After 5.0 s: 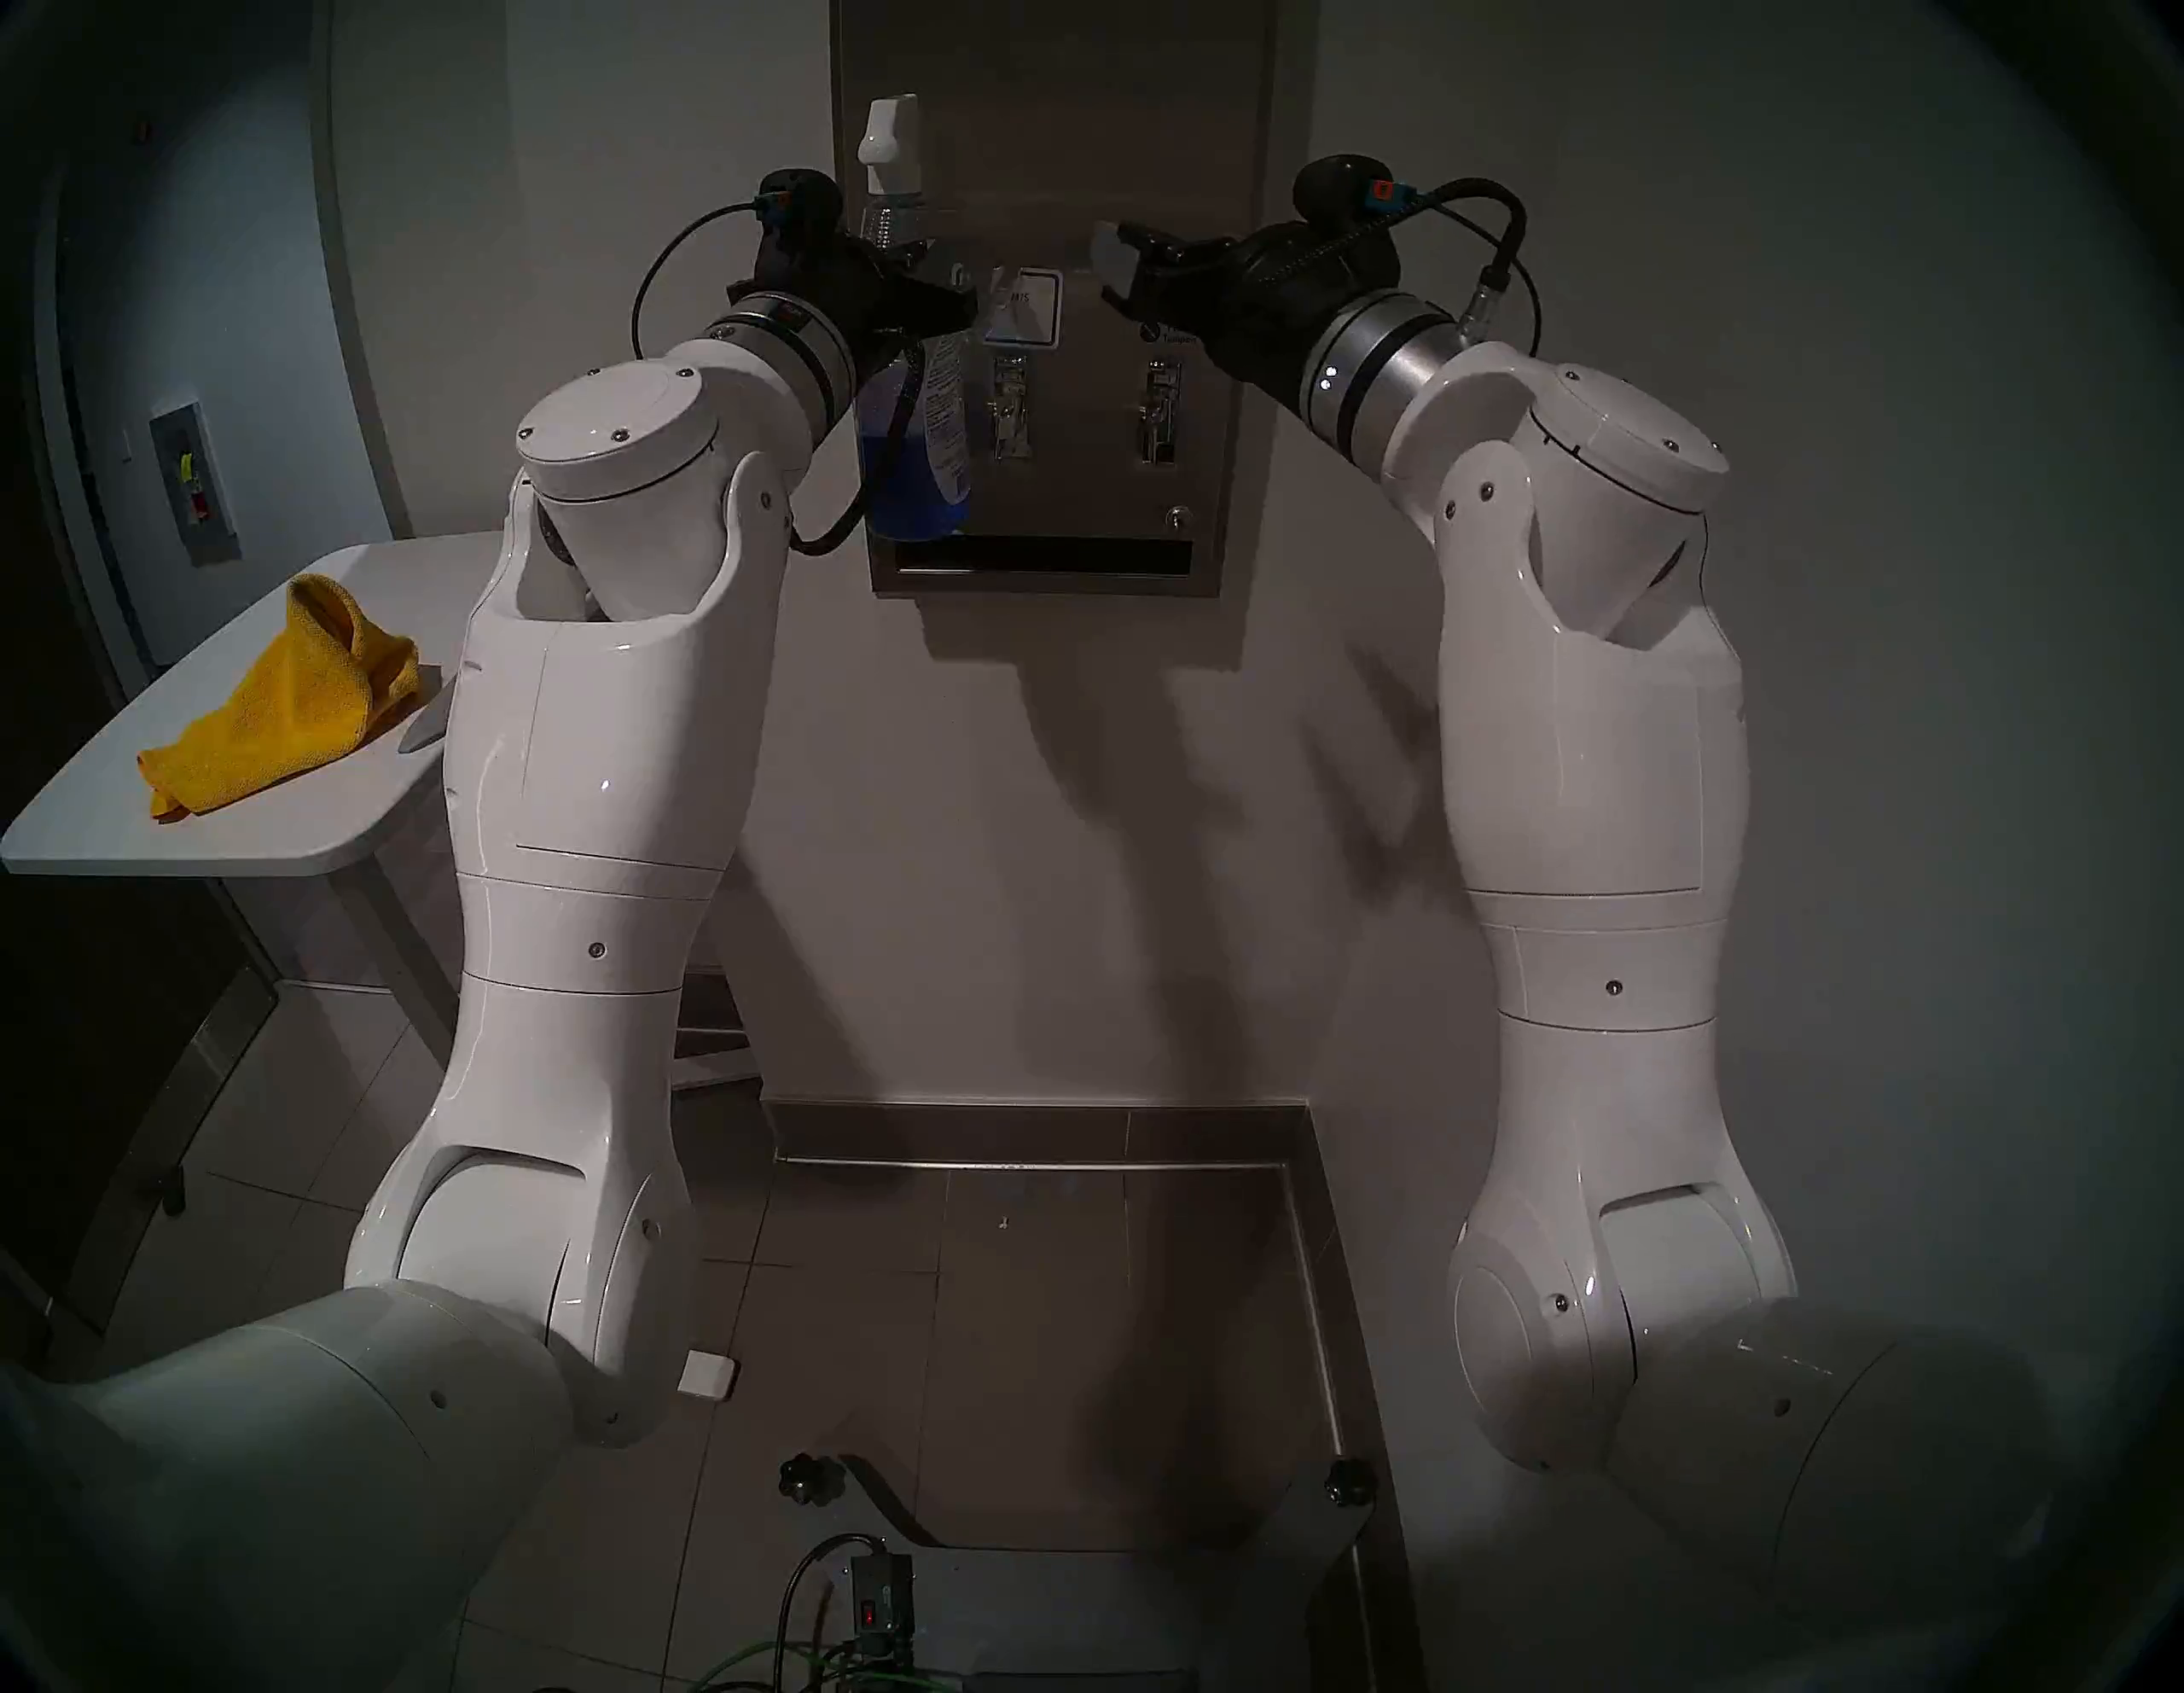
robot's right gripper: (1230, 255)/(1124, 245) (1166, 245)/(1073, 234) (1148, 222)/(1063, 208) (1133, 212)/(1059, 193) (1061, 246)/(989, 229) (1029, 217)/(957, 200) (1001, 200)/(930, 179) (981, 191)/(911, 166) (961, 173)/(894, 149) (965, 169)/(907, 149) (989, 161)/(939, 149)

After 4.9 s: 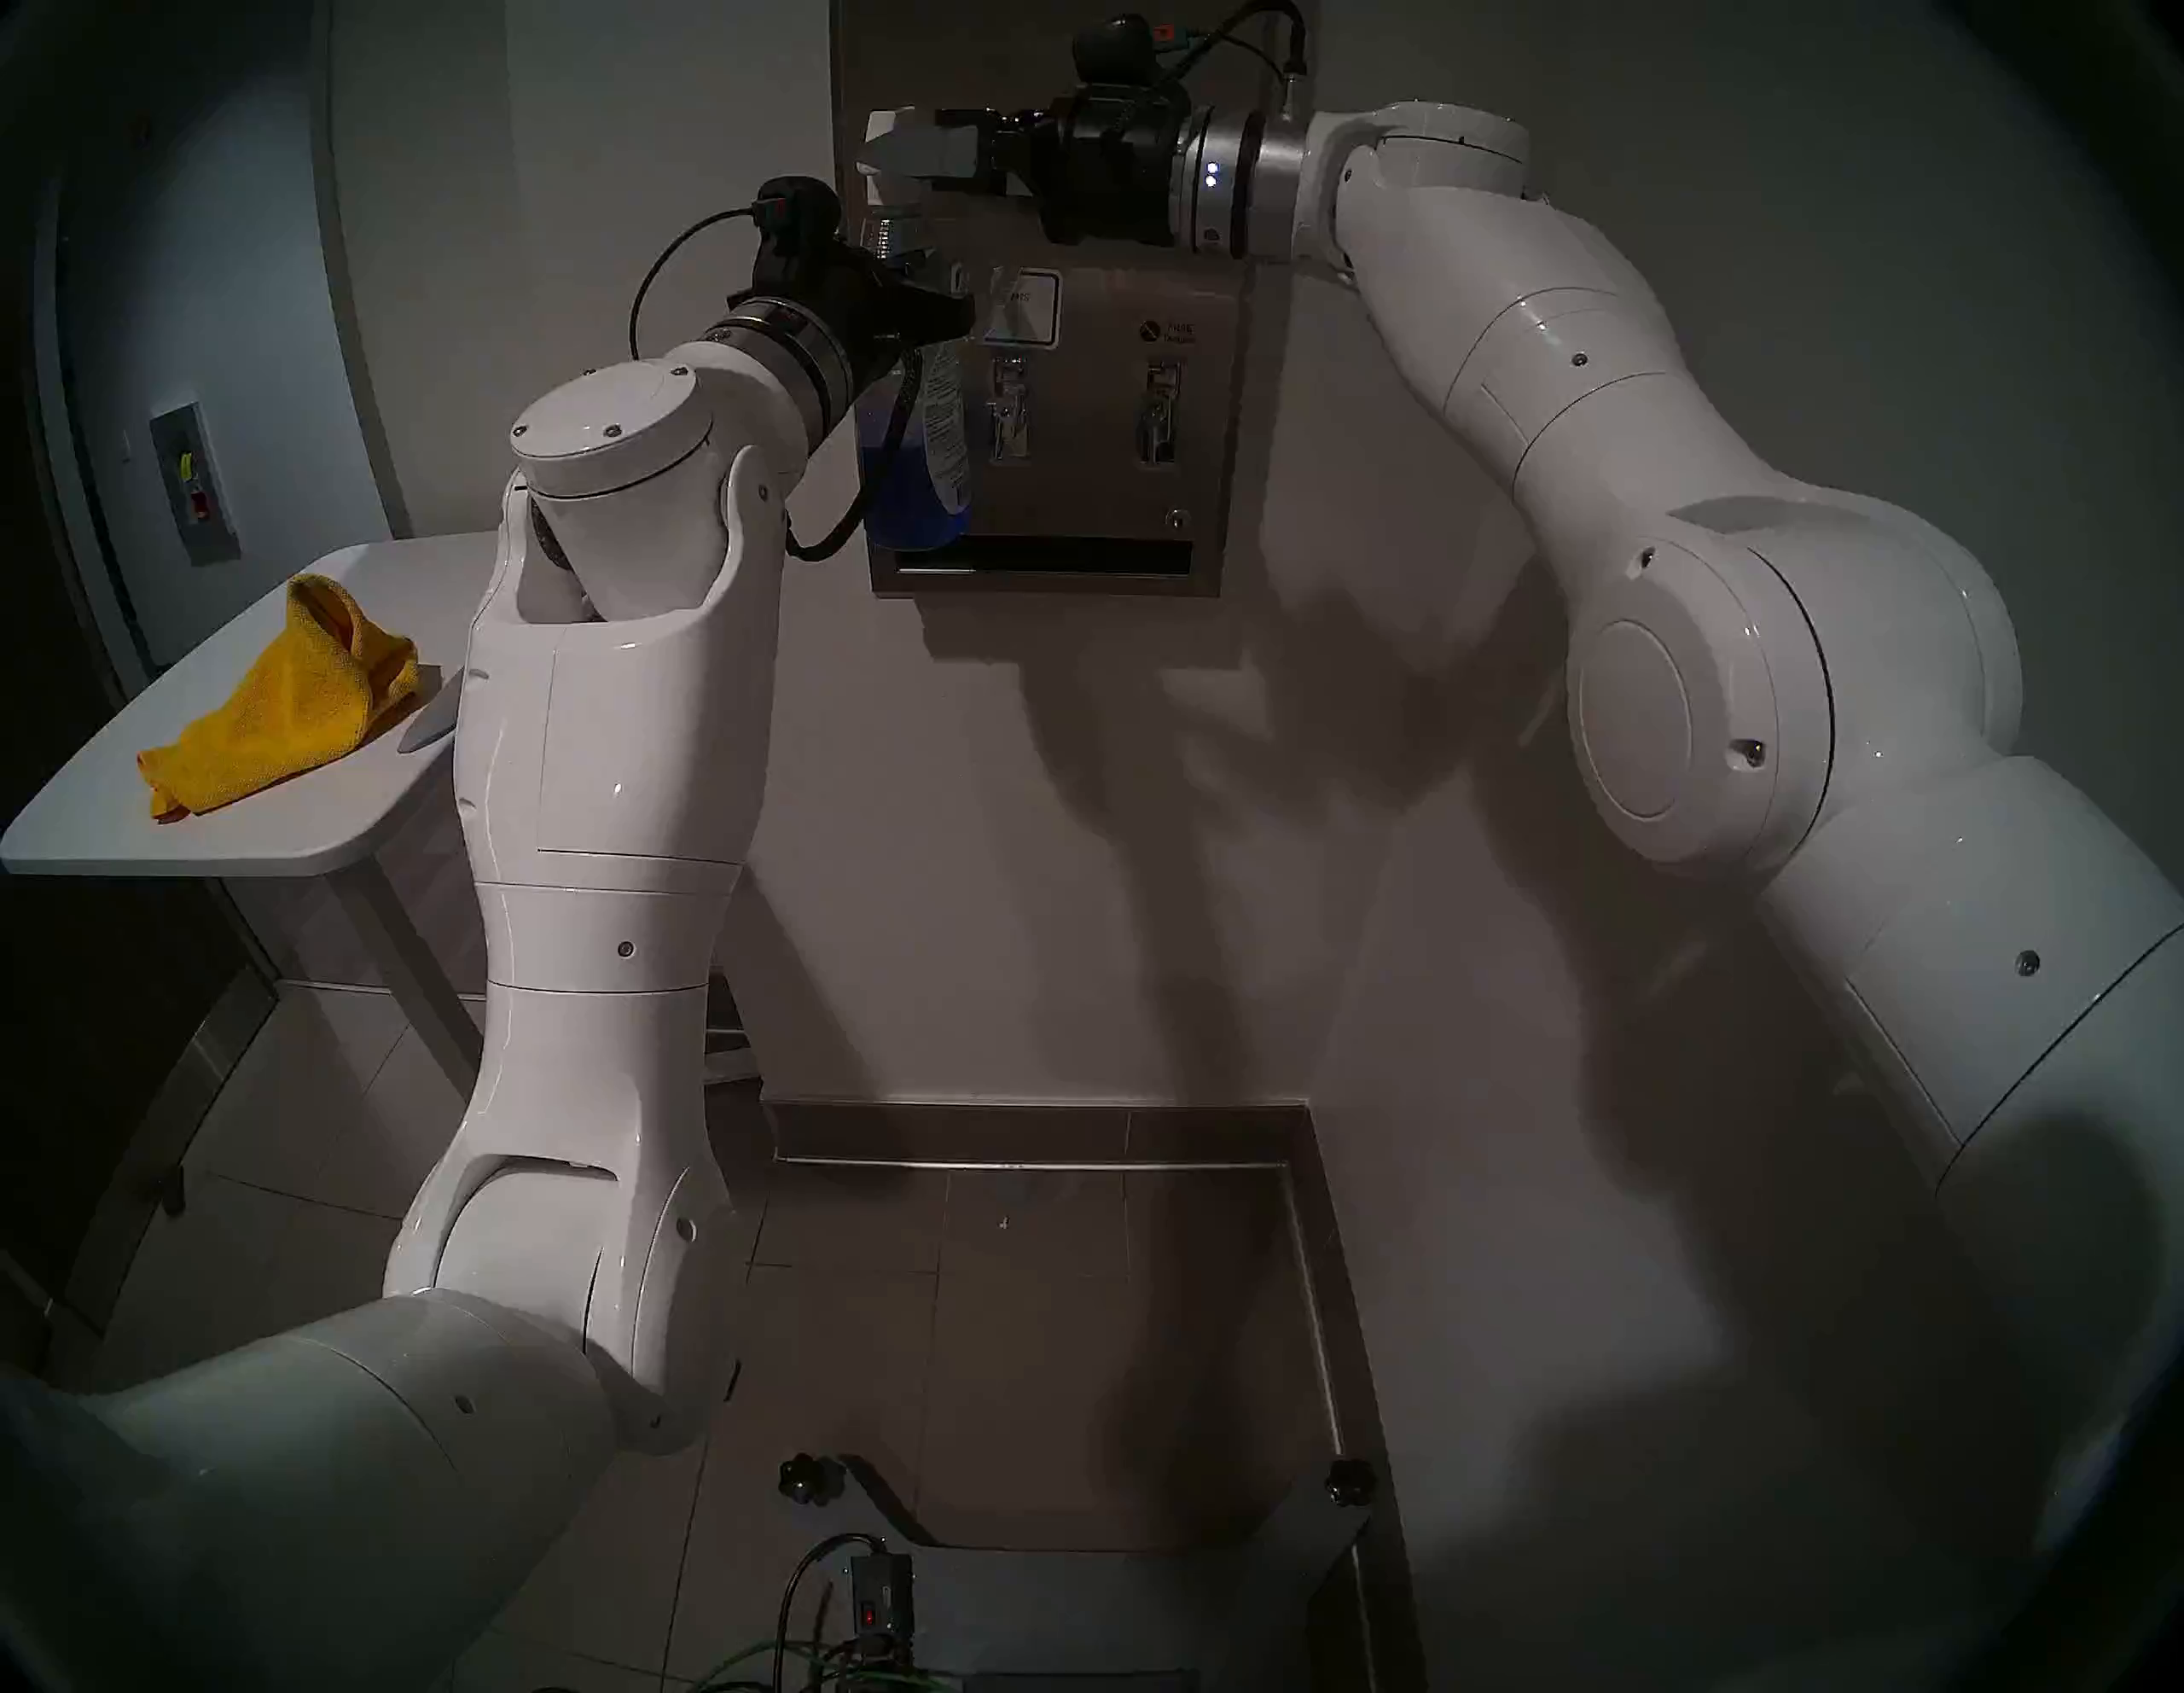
robot's right gripper: (981, 162)/(929, 148) (1019, 170)/(972, 164) (1007, 193)/(955, 198) (991, 183)/(934, 191) (958, 182)/(896, 193) (937, 187)/(873, 198) (917, 197)/(897, 200) (952, 197)/(888, 208) (997, 179)/(933, 189) (975, 181)/(907, 193) (945, 183)/(875, 197)

